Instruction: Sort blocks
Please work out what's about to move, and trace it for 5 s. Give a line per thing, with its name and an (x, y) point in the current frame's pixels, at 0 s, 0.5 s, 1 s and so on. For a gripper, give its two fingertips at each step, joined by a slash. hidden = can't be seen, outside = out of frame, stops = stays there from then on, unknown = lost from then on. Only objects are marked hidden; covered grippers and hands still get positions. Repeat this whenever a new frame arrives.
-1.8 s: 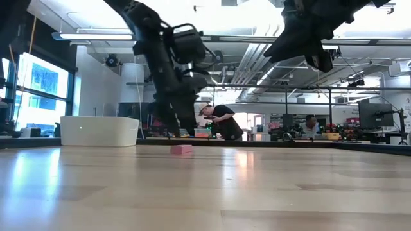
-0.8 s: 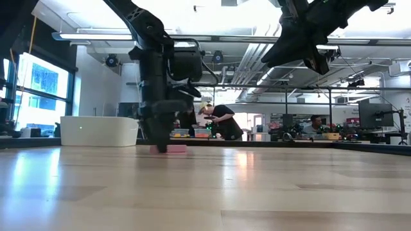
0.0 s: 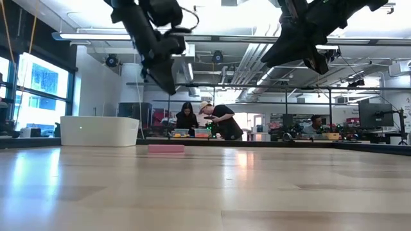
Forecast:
pink block: (166, 148) (166, 148) (166, 148) (161, 65) (125, 85) hidden hidden hidden hidden hidden hidden
robot's left gripper: (172, 95)/(173, 94) (166, 136)/(170, 134) (161, 153)/(165, 154) (160, 68)/(161, 68) (117, 86)/(119, 86) (112, 85)/(124, 84) (147, 31)/(150, 20) (125, 30)/(125, 29) (117, 33)/(117, 33) stops
robot's right gripper: (266, 65)/(266, 65) (266, 65)/(266, 65) (266, 65)/(266, 65) (267, 66)/(267, 66) (267, 66)/(267, 66) (268, 65)/(268, 65) (288, 23)/(288, 23) (298, 5)/(298, 5) outside (286, 25)/(286, 25) (317, 22)/(317, 22)

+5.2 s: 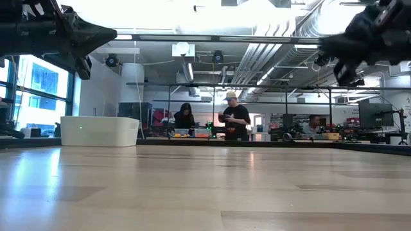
robot's left gripper: (117, 34)/(117, 34) (117, 34)/(117, 34) (117, 34)/(117, 34) (108, 31)/(108, 31) (107, 32)/(107, 32) (106, 51)/(106, 50) (103, 52)/(102, 51) stops
robot's right gripper: (317, 45)/(317, 45) (327, 91)/(327, 91) (330, 94)/(330, 94) (330, 67)/(330, 67) (330, 71)/(330, 71) stops

